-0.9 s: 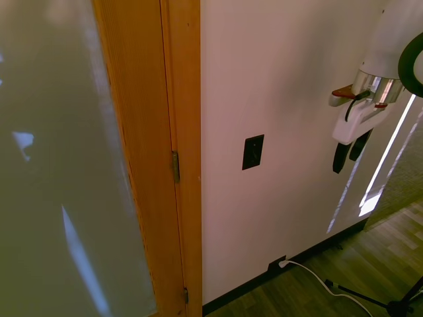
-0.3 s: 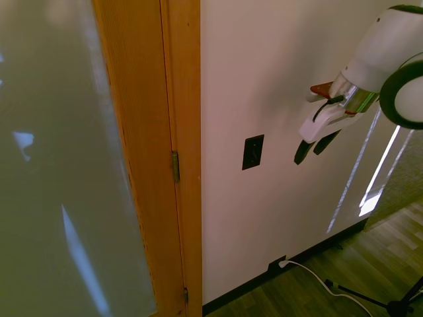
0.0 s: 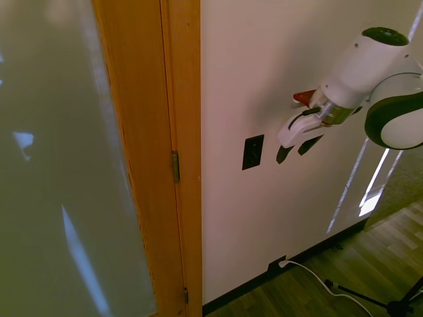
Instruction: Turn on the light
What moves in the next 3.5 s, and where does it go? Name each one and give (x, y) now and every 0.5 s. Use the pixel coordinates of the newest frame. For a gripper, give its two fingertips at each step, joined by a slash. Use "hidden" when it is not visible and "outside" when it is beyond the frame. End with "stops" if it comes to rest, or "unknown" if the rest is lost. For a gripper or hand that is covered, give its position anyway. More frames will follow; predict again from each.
robot gripper: (278, 162)/(300, 154) (262, 164)/(284, 156) (244, 168)/(266, 162) (246, 166)/(264, 162) (249, 165)/(260, 162) (251, 164)/(255, 163) (254, 154)/(256, 154) (275, 142)/(277, 142)

